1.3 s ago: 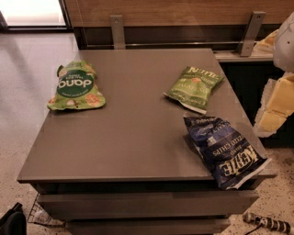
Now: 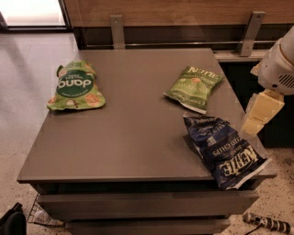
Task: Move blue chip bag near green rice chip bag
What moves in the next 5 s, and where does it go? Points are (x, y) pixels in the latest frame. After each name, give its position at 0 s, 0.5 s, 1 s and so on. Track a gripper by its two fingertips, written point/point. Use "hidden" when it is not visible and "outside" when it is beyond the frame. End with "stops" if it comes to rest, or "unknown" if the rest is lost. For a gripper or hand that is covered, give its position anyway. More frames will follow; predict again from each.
blue chip bag: (223, 151) (223, 150) (224, 148) (223, 147) (222, 144) (220, 141) (216, 132) (207, 115) (193, 89) (184, 60) (175, 44)
robot gripper: (248, 135)/(243, 123) (235, 147)/(235, 129) (222, 159)/(226, 135) (214, 166)/(220, 139) (214, 161)/(218, 141) (213, 157)/(216, 143) (211, 148)/(213, 137) (204, 130)/(206, 121) (192, 105)/(195, 96) (182, 78)/(184, 69) (171, 61)/(174, 53)

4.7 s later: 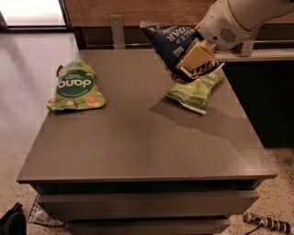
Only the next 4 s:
blue chip bag: (181, 51) (171, 41) (167, 37) (155, 43) (144, 49) (133, 55) (123, 62) stops
robot gripper: (178, 69)/(181, 60) (168, 57)/(171, 49) (163, 53)/(167, 45) (152, 56)/(155, 49) (141, 61)/(143, 54) (130, 67)/(133, 60) (120, 73)/(123, 66) stops

